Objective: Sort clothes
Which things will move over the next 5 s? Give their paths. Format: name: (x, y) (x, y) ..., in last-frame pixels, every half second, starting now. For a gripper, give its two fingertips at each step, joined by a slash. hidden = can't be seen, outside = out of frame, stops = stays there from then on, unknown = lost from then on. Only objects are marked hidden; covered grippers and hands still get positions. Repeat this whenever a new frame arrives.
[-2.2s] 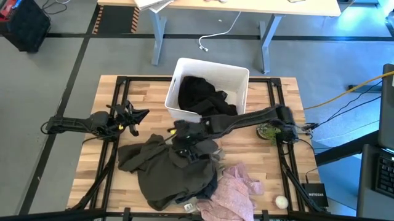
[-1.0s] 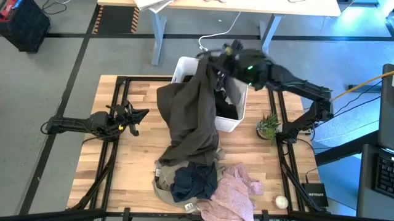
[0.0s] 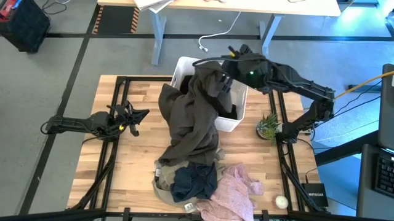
dark grey garment: (193, 115) (193, 118) (193, 120) (193, 120) (193, 120) (193, 120) (193, 120) (194, 114) (195, 108) (195, 102) (195, 99)
navy blue garment: (194, 182) (194, 182) (194, 182) (194, 182) (194, 182) (194, 182) (194, 182) (197, 175) (202, 166) (205, 160) (207, 166)
khaki shorts: (188, 176) (188, 176) (188, 176) (188, 176) (188, 176) (188, 176) (188, 176) (194, 164) (203, 149) (209, 138) (210, 143)
right gripper: (208, 65)/(206, 69) (217, 72)/(211, 89) (216, 87)/(213, 105) (211, 106)/(212, 124) (206, 128)/(209, 146) (200, 151)/(207, 168) (197, 152)/(203, 166) (200, 135)/(205, 145) (206, 114)/(208, 120) (210, 95)/(210, 98) (208, 83)/(208, 87)

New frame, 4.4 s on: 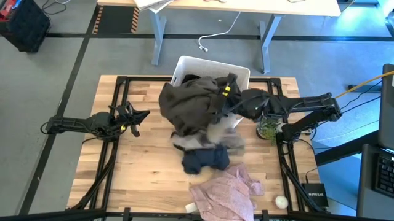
dark grey garment: (195, 103) (195, 100) (195, 97) (195, 98) (196, 98) (196, 99) (196, 99) (196, 99) (197, 99) (199, 97) (204, 84)
navy blue garment: (205, 159) (207, 165) (208, 171) stops
khaki shorts: (209, 138) (210, 142) (211, 146) stops
right gripper: (211, 97)/(211, 101) (209, 86)/(208, 89) (207, 74)/(206, 78) (204, 95)/(205, 104) (201, 116)/(205, 129) (197, 130)/(203, 145) (193, 131)/(199, 145) (190, 128)/(194, 137) (189, 121)/(191, 125) (192, 106)/(193, 109) (215, 56)/(214, 60)

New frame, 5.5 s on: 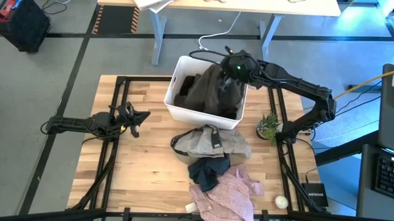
right gripper: (217, 68)/(215, 72) (212, 79)/(210, 87) (208, 85)/(204, 99) (206, 91)/(204, 108) (204, 136)/(208, 152) (205, 145)/(211, 160) (208, 144)/(215, 159) (214, 144)/(220, 158) (219, 144)/(225, 158) (225, 144)/(230, 157) (222, 149)/(228, 162)

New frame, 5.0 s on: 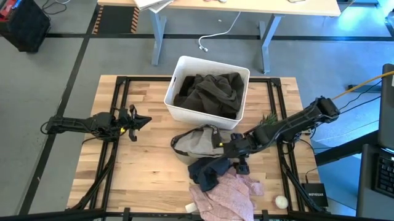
navy blue garment: (208, 171) (204, 173) (191, 172) (180, 172) (181, 170) (181, 169) (184, 168) (203, 140) (204, 97) (205, 91) (201, 91)
khaki shorts: (209, 145) (201, 145) (188, 143) (178, 142) (178, 140) stops
right gripper: (222, 149)/(228, 162) (212, 154)/(215, 161) (199, 153)/(202, 158) (189, 152)/(192, 157) (186, 154)/(191, 163) (184, 156)/(190, 167) (186, 159)/(189, 163) (201, 119)/(202, 123) (215, 77)/(214, 80) (214, 67)/(212, 75) (212, 77)/(209, 92)

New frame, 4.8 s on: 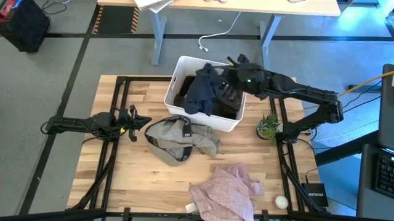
khaki shorts: (181, 139) (181, 139) (181, 139) (181, 139) (186, 144) (191, 149) (195, 153) (195, 152) (196, 152) (193, 146) (193, 107)
right gripper: (214, 66)/(209, 80) (211, 93)/(209, 110) (193, 113)/(194, 129) (176, 133)/(179, 149) (176, 141)/(179, 154) (181, 146)/(184, 156) (184, 150)/(188, 158) (185, 150)/(190, 161) (187, 154)/(189, 157) (188, 143)/(189, 146) (205, 98)/(205, 102)

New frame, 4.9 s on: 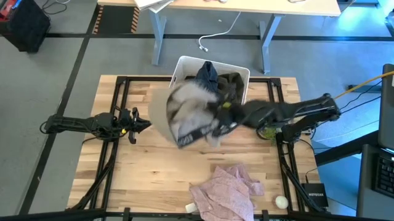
khaki shorts: (188, 115) (209, 75) (209, 78) stops
right gripper: (203, 106)/(203, 110) (212, 66)/(211, 70) (210, 71)/(209, 76) (214, 66)/(209, 78) (224, 60)/(217, 77) (228, 64)/(223, 82) (221, 96)/(221, 114) (212, 145)/(217, 163) (217, 189)/(228, 204) (221, 201)/(234, 213) (223, 196)/(228, 202)

